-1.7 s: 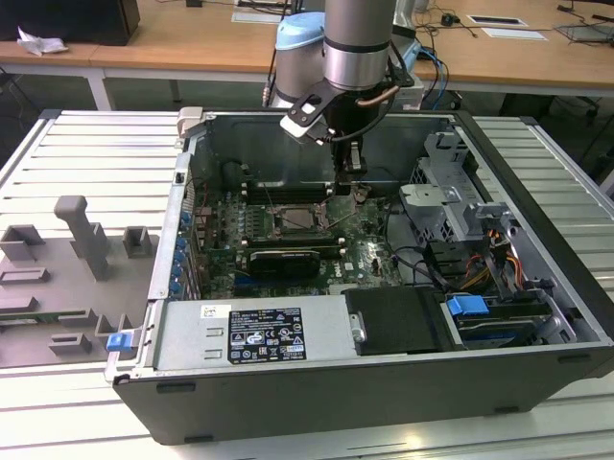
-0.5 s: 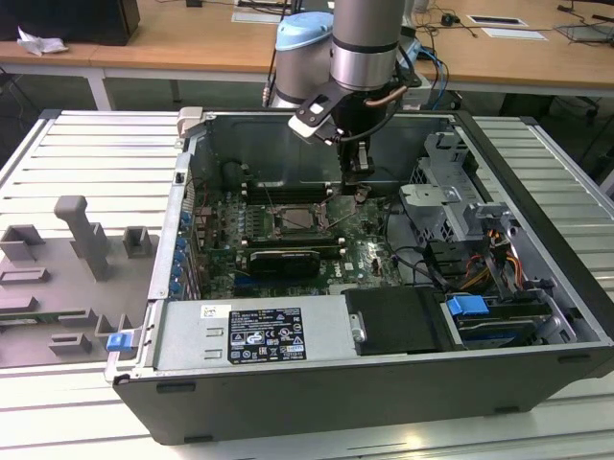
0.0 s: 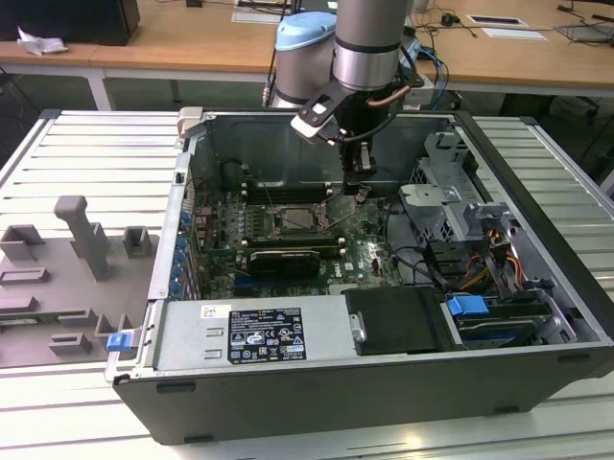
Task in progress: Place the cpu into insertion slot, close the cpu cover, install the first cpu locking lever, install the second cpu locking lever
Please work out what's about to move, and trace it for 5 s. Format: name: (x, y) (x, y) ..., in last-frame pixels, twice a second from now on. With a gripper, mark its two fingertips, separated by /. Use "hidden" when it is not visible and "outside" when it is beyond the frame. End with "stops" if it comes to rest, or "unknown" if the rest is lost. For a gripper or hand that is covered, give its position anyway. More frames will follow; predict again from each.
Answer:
gripper: (350, 196)/(350, 196) (352, 196)/(352, 195) (354, 196)/(354, 195) (357, 196)/(357, 195) (365, 198)/(365, 198) (366, 203)/(366, 203) (363, 204)/(363, 203) stops

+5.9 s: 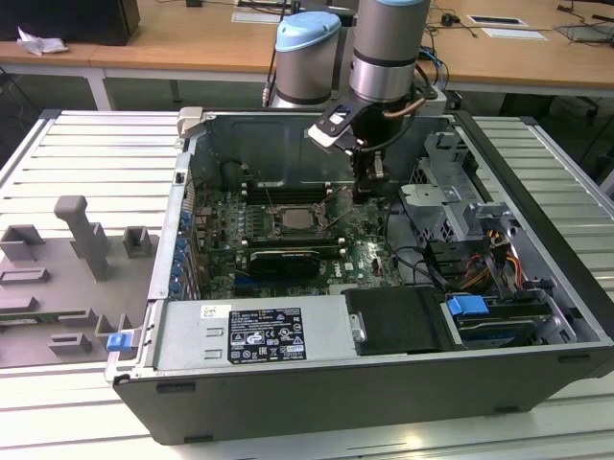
metal CPU socket cover: (336, 207) (332, 205) (327, 204) (319, 204) (307, 214) (299, 219) stops
gripper: (359, 202)/(359, 202) (357, 201)/(356, 201) (347, 202)/(347, 201) (336, 202)/(336, 202) (319, 203)/(319, 202) (309, 206)/(309, 206) (303, 207)/(303, 207) (301, 207)/(301, 207) (301, 207)/(301, 207) (301, 206)/(301, 205) (301, 202)/(301, 202)

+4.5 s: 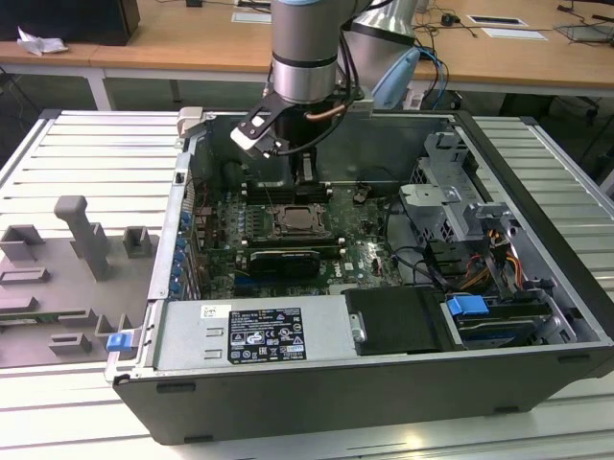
gripper: (301, 206)/(301, 205) (301, 202)/(301, 202) (302, 193)/(302, 193) (302, 190)/(302, 190) stops

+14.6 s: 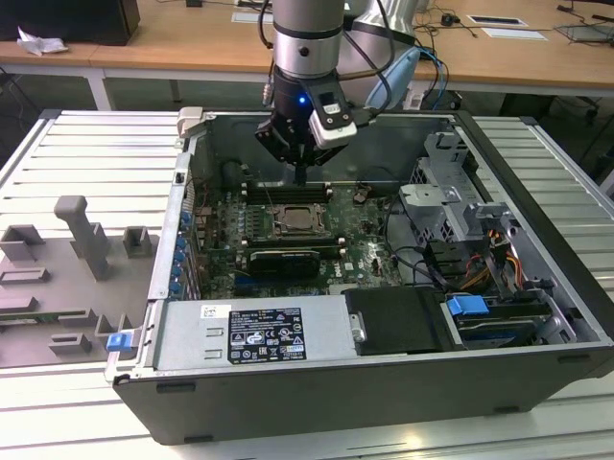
gripper: (301, 186)/(300, 186) (300, 186)/(300, 186) (300, 186)/(300, 186) (299, 185)/(299, 185) (299, 185)/(299, 185) (297, 185)/(297, 185) (287, 186)/(287, 186) (286, 188)/(286, 188) (284, 190)/(283, 190) (266, 191)/(266, 191) (257, 192)/(256, 192)

